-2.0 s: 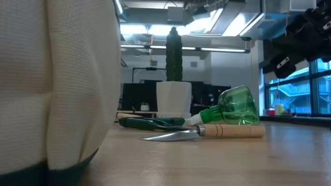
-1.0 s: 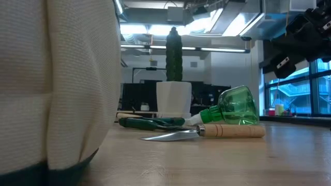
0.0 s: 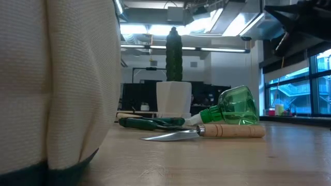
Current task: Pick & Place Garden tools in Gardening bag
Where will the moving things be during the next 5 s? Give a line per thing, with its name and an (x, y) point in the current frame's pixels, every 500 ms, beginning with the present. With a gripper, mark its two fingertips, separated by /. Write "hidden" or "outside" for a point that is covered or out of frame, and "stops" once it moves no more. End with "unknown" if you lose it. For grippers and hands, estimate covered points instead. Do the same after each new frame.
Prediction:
right gripper: (275, 53)/(265, 8) (274, 48)/(269, 3) (269, 26)/(273, 4) (261, 17)/(273, 8) (253, 19)/(272, 13) (246, 21)/(270, 19) (254, 24)/(275, 19) (267, 35)/(265, 19) (260, 34)/(261, 19) (257, 33)/(258, 19) (256, 33)/(257, 18)

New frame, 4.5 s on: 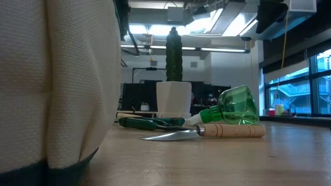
right gripper: (257, 33)/(258, 19) (256, 33)/(257, 18) (254, 33)/(256, 19) (254, 33)/(254, 20) (252, 33)/(250, 21) (251, 26)/(246, 10) (244, 26)/(238, 8) (245, 27)/(241, 7) (250, 26)/(247, 5) (252, 24)/(248, 2) (252, 22)/(249, 1)

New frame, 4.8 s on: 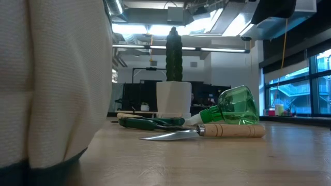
beige and green gardening bag: (50, 87) (50, 87) (50, 87) (72, 89) (110, 92) (124, 93) (165, 93) (165, 93) (165, 93) (165, 93) (159, 89)
right gripper: (252, 23)/(249, 1) (251, 21)/(250, 1) (250, 19)/(250, 0) (252, 18)/(253, 0) (255, 15)/(257, 0) (254, 13)/(255, 0) outside outside outside outside outside

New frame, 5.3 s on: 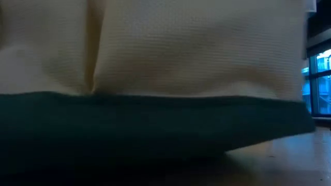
beige and green gardening bag: (150, 83) (165, 93) (161, 90) (153, 84) (164, 92) (165, 93) (165, 93) (164, 92) (92, 78) (77, 76) (80, 76)
right gripper: outside outside outside outside outside outside outside outside (251, 8)/(273, 10) (240, 7)/(269, 10) (240, 7)/(270, 10)

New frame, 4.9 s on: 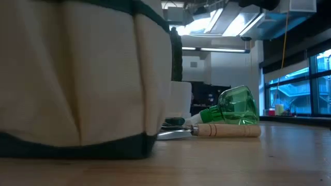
beige and green gardening bag: (82, 76) (75, 74) stops
left gripper: outside outside outside outside outside outside outside (144, 9)/(146, 4) (160, 17)/(166, 8) stops
right gripper: (241, 7)/(270, 10) (240, 7)/(270, 10) (251, 2)/(277, 8) outside outside outside outside outside outside outside outside

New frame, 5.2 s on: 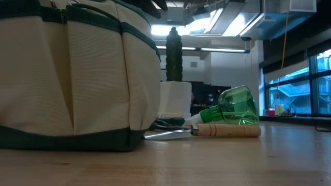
left gripper: (160, 18)/(167, 10) (160, 18)/(167, 8) (132, 4)/(137, 1) outside outside outside outside outside outside outside outside
right gripper: outside outside outside outside outside outside (239, 10)/(252, 18) (215, 34)/(236, 42) outside outside outside

